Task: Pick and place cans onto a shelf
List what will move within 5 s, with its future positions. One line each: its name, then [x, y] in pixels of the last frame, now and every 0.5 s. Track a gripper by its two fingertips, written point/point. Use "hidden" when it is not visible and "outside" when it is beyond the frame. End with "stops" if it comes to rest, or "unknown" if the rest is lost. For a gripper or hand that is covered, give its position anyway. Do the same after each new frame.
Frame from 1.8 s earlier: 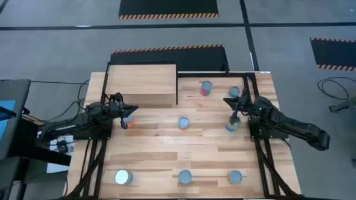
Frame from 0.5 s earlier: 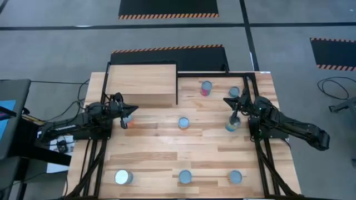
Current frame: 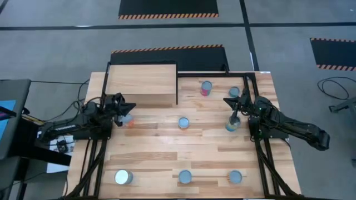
short orange can: [184, 123] [184, 123] [184, 123] [184, 123] [184, 123] [184, 123] hidden hidden hidden hidden [120, 67]
robot's left gripper: [137, 106]/[137, 106] [148, 110]/[148, 110] [169, 121]/[169, 121] [185, 125]/[185, 127] [185, 123]/[185, 127] [184, 123]/[184, 127] [186, 126]/[186, 127] [185, 124]/[185, 124] [149, 85]/[149, 85] [130, 66]/[130, 66] [125, 65]/[125, 65]

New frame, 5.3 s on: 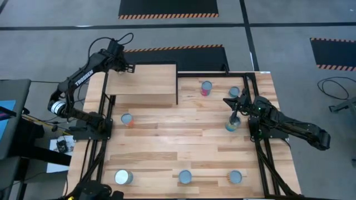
tall teal and yellow can: [233, 124] [233, 124] [233, 124] [233, 124] [233, 124] [233, 124] [233, 124] [233, 124] [232, 124] [230, 124] [215, 123]
robot's left gripper: [124, 67]/[124, 67] [124, 66]/[125, 66] [124, 61]/[126, 61] [144, 88]/[144, 89] [149, 111]/[149, 111] [152, 118]/[152, 118] stops
robot's right gripper: [223, 100]/[223, 99] [223, 100]/[223, 99] [223, 100]/[223, 99] [223, 100]/[223, 99] [223, 100]/[223, 99] [223, 98]/[223, 98] [223, 109]/[223, 109] [226, 126]/[227, 124] [232, 129]/[234, 123] [231, 125]/[232, 123] [214, 126]/[214, 126]

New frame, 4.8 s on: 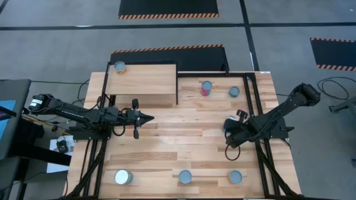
tall teal and yellow can: [230, 124] [192, 123] [172, 122] [171, 122] [170, 121] [169, 121] [169, 121] [169, 121] hidden hidden hidden
robot's left gripper: [154, 118]/[154, 118] [154, 116]/[154, 116] [155, 117]/[155, 117] [155, 117]/[155, 117] [155, 118]/[155, 118] [165, 122]/[165, 122] [172, 123]/[172, 125] [171, 122]/[172, 126] [170, 123]/[170, 124] [162, 98]/[162, 98] [140, 63]/[140, 63]
robot's right gripper: [227, 125]/[227, 125] [193, 126]/[193, 126] [173, 125]/[173, 125] [169, 126]/[169, 124] [184, 127]/[183, 126] [197, 118]/[197, 118] [208, 118]/[208, 117] stops

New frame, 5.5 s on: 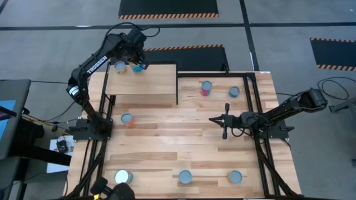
robot's left gripper: [137, 59]/[137, 59] [135, 59]/[135, 59] [135, 58]/[135, 58] [135, 59]/[135, 59] [135, 59]/[135, 59] [135, 59]/[135, 59] [135, 59]/[135, 59] [135, 59]/[135, 59] [134, 59]/[135, 60] [141, 58]/[141, 59] [159, 89]/[159, 90]
robot's right gripper: [209, 120]/[209, 119] [209, 120]/[209, 119] [209, 119]/[209, 119] [209, 120]/[209, 119] [209, 120]/[209, 119] [209, 120]/[209, 119] [209, 120]/[209, 119] [209, 120]/[209, 119] [209, 120]/[209, 119] [209, 120]/[209, 119] [209, 111]/[209, 111]

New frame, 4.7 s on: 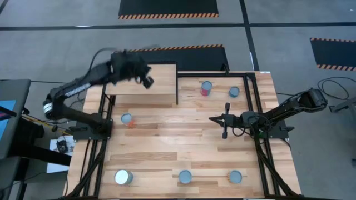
short teal can: [234, 92] [234, 92] hidden hidden hidden hidden hidden hidden [167, 123] stops
robot's left gripper: [151, 69]/[151, 69] [158, 98]/[158, 98] [157, 99]/[157, 99] [157, 99]/[157, 100] [157, 100]/[157, 100] [157, 104]/[157, 104] [158, 107]/[158, 107] [157, 108]/[157, 108] [157, 108]/[157, 109] [157, 113]/[157, 113] [164, 127]/[164, 128]
robot's right gripper: [209, 118]/[209, 118] [210, 108]/[211, 107] [228, 94]/[229, 93] [230, 94]/[235, 91] [229, 94]/[233, 92] [222, 104]/[223, 103] [192, 130]/[192, 129] [172, 130]/[172, 129] [168, 128]/[168, 126] [175, 133]/[174, 129] [193, 121]/[193, 121]

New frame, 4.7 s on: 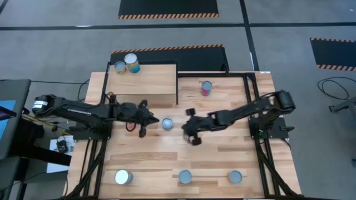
short teal can: [167, 124] [167, 124] [167, 124] [167, 124] hidden [150, 73] [149, 68] [149, 68] [150, 67] [151, 68] [153, 70]
robot's left gripper: [159, 121]/[159, 121] [168, 129]/[168, 131] [168, 126]/[168, 129] [169, 126]/[169, 126] [163, 101]/[163, 101] [152, 72]/[152, 72] [152, 69]/[153, 69] [152, 69]/[153, 69] [151, 68]/[151, 68] [154, 69]/[154, 69] [155, 70]/[156, 70]
robot's right gripper: [183, 128]/[183, 128] [199, 119]/[199, 118] stops

